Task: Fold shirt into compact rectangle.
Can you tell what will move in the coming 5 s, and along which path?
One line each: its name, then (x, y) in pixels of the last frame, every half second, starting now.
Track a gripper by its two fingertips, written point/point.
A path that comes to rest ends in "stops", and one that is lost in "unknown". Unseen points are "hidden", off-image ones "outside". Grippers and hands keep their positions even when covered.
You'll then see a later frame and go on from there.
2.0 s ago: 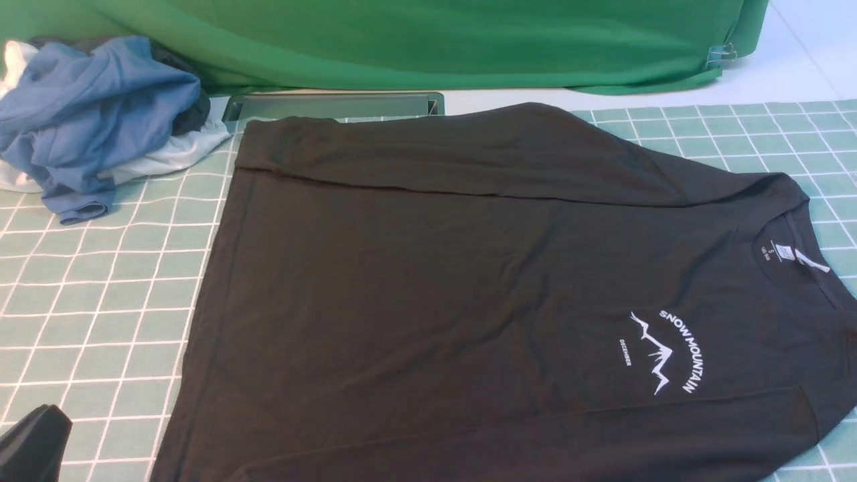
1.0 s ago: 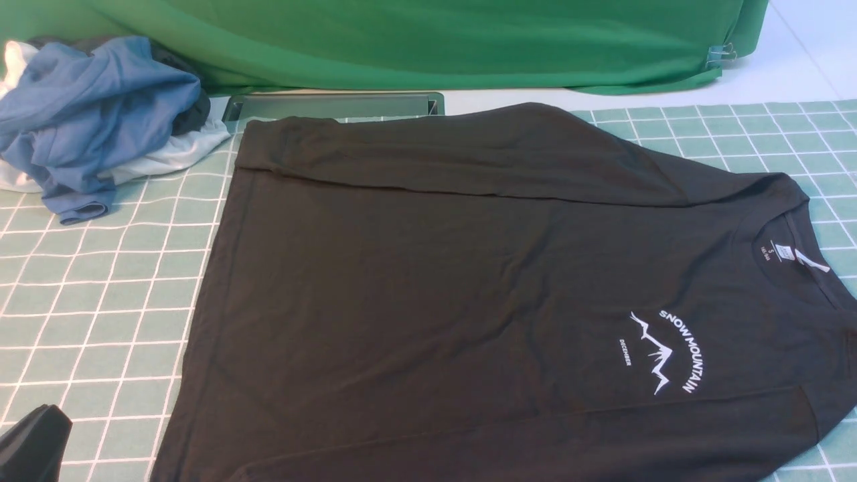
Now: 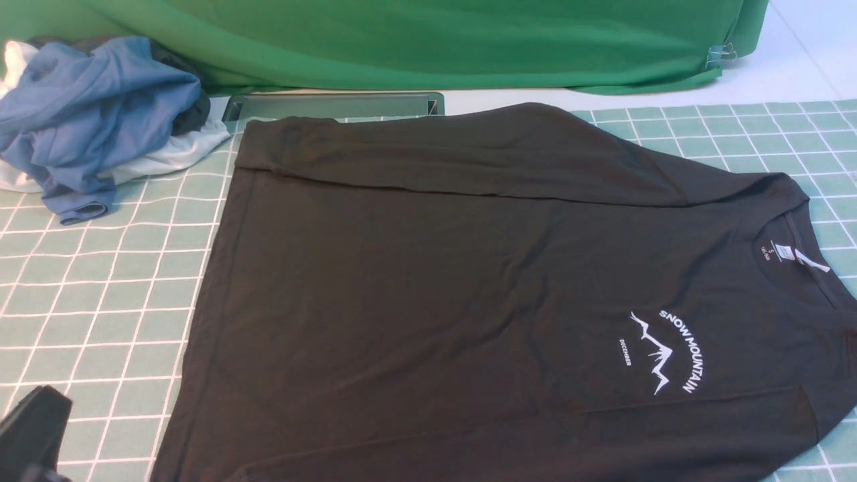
robot's left gripper: (44, 404)/(46, 404) (60, 387)/(59, 385) (26, 357)/(25, 356) outside outside outside outside outside outside outside outside
robot's right gripper: outside outside outside (846, 292)/(849, 290) (773, 347)/(778, 343) (765, 331)/(773, 325) (759, 317)/(769, 309) (749, 291)/(763, 282) (743, 270)/(758, 259) (740, 262)/(758, 251) (739, 263)/(758, 250)

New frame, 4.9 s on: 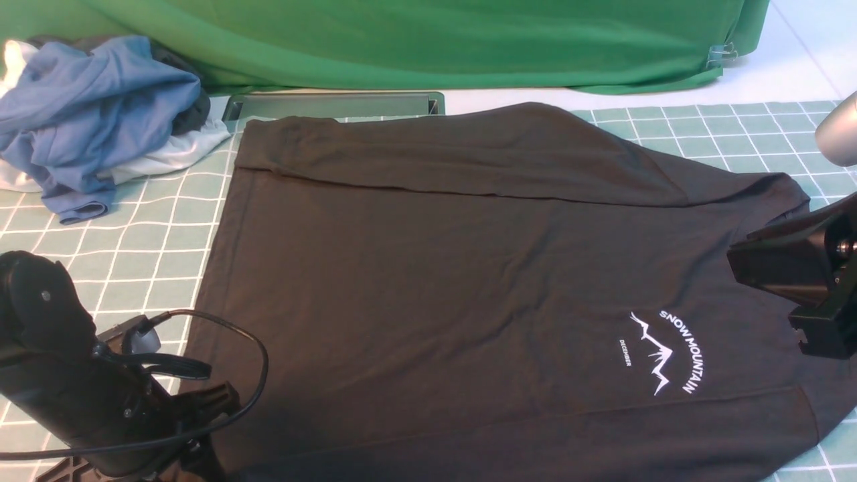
dark long-sleeve shirt: (493, 311) (493, 310) (490, 307) (476, 297) (471, 295) (471, 295) (471, 295) (471, 295) (470, 296) stops
robot's left gripper: outside outside (200, 392)/(204, 390) (205, 138)/(208, 136) (245, 170)/(247, 169) (221, 156)/(249, 136) (268, 190)/(294, 162) (277, 167)/(288, 151) (298, 22)/(299, 20) (280, 85)/(282, 84) (270, 331)/(272, 330)
robot's right gripper: (739, 262)/(758, 250) (739, 264)/(759, 251) (738, 263)/(759, 249) (760, 265)/(763, 262) (768, 261)/(772, 258) (768, 262)/(773, 258) (767, 263)/(774, 259) (767, 263)/(775, 259) (766, 264)/(776, 258) (764, 261)/(775, 255) (761, 253)/(774, 247)

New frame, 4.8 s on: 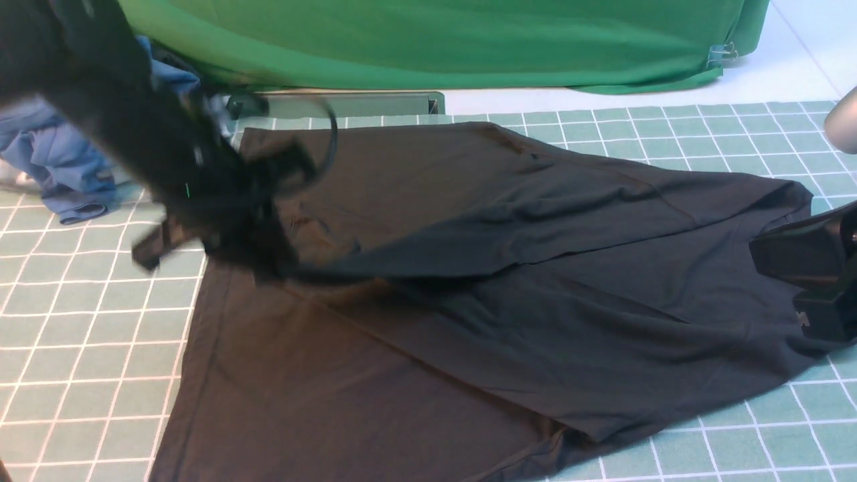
robot's left gripper: (286, 261)/(289, 260) (236, 371)/(249, 365) (182, 349)/(241, 328) (205, 418)/(232, 407) (166, 398)/(180, 393) outside outside outside outside outside outside
robot's right gripper: (762, 255)/(774, 249) (760, 252)/(774, 245) (759, 248)/(774, 240) (758, 247)/(774, 240) (765, 276)/(782, 267) (774, 303)/(791, 293) (773, 300)/(790, 289) (773, 300)/(790, 289) (772, 300)/(790, 289) (771, 298)/(790, 287) (739, 366)/(768, 342)

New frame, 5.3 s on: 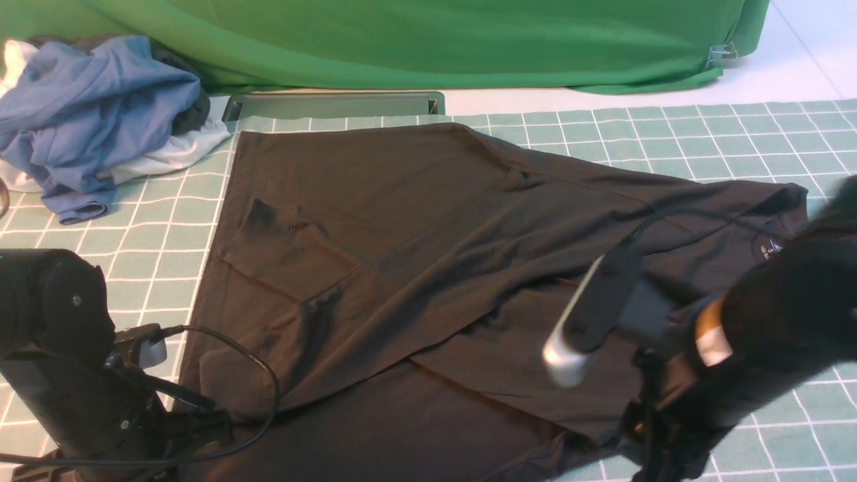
dark long-sleeve shirt: (469, 304) (469, 304) (469, 304) (470, 310) (484, 334) (495, 349) (501, 342) (506, 328) (502, 302) (502, 280) (500, 263)
robot's left gripper: outside outside outside outside outside outside (175, 451)/(179, 450) (176, 355)/(179, 353) (196, 262)/(198, 261) (220, 204)/(222, 203) (215, 189)/(217, 188)
robot's right gripper: (626, 449)/(650, 405) (573, 452)/(601, 401) (580, 453)/(595, 425) (620, 442)/(623, 436) outside outside (713, 447)/(717, 442) (662, 337)/(667, 334) (600, 240)/(604, 237) (610, 169)/(615, 167) (583, 177)/(588, 175)

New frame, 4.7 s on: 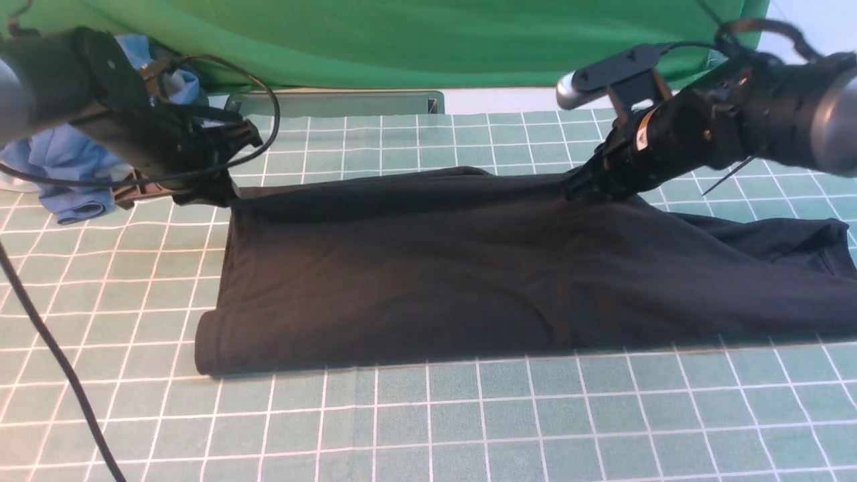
dark long-sleeve shirt: (503, 272) (497, 256) (495, 255) (495, 256) (495, 257) (495, 257) (495, 257) (495, 257) (497, 256) stops
robot's left gripper: (230, 198)/(231, 198) (197, 178)/(199, 177) (204, 180)/(212, 175) (192, 139)/(237, 107) (194, 201)/(196, 200) (247, 397)/(275, 384) (192, 374)/(249, 350) (225, 367)/(248, 357) (216, 352)/(218, 352) stops
robot's right gripper: (601, 180)/(605, 179) (567, 159)/(572, 157) (541, 173)/(560, 167) (619, 72)/(628, 68) (709, 37)/(712, 36) (762, 283)/(765, 282) (755, 295)/(758, 293) (769, 286)/(771, 284) (821, 297)/outside (842, 294)/outside (833, 296)/(842, 297)

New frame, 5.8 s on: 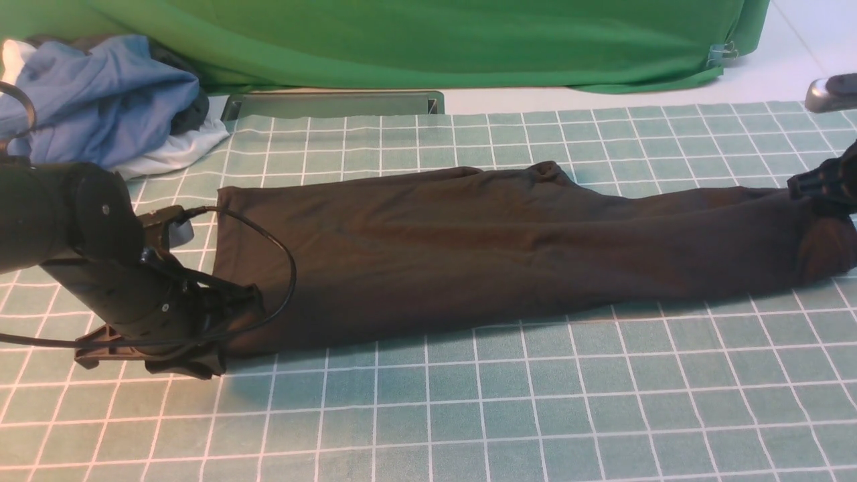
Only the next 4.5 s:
dark long-sleeve shirt: (509, 256) (507, 257) (505, 258) (504, 259) (534, 262) (558, 262) (507, 259) (469, 263) (465, 267) (463, 268)
robot's left gripper: (213, 367)/(215, 366) (204, 386)/(222, 382) (184, 334)/(247, 320) (190, 324)/(253, 309) (214, 327)/(275, 304) (226, 284)/(272, 270) (235, 183)/(236, 182) stops
robot's right gripper: (817, 209)/(844, 208) outside (816, 244)/outside (795, 258)/(828, 263) outside outside (506, 114)/(513, 115) (348, 193)/(356, 193) (328, 241)/(342, 241) (392, 225)/(435, 216)

